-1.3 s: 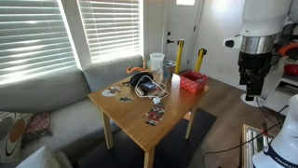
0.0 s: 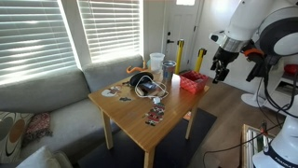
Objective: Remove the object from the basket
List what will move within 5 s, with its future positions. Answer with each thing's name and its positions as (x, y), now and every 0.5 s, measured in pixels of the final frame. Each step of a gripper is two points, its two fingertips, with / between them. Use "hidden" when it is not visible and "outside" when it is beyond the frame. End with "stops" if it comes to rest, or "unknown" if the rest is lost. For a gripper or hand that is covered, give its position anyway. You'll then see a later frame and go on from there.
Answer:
gripper: (212, 70)/(214, 82) (208, 70)/(212, 80) (206, 69)/(210, 80) (200, 70)/(205, 80) (196, 75)/(200, 83) (196, 75)/(200, 82) (198, 73)/(201, 79) (194, 74)/(198, 80) (193, 76)/(197, 81) (193, 78)/(194, 79) (192, 75)/(192, 75)

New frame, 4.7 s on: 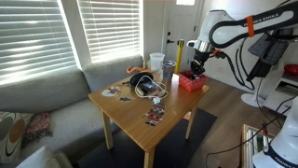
clear plastic packet: (193, 80) (192, 75) (192, 66) (185, 58) (168, 63) (149, 79) (145, 87) (140, 95) (137, 102) stops
gripper: (193, 78)/(193, 79) (193, 72)/(193, 72) (196, 60)/(196, 60) (189, 51)/(189, 51) (172, 57)/(172, 57) (154, 75)/(154, 75) (148, 81)/(148, 81) (144, 96)/(144, 96) (142, 98)/(143, 105) (152, 95)/(154, 108) (175, 75)/(176, 88)

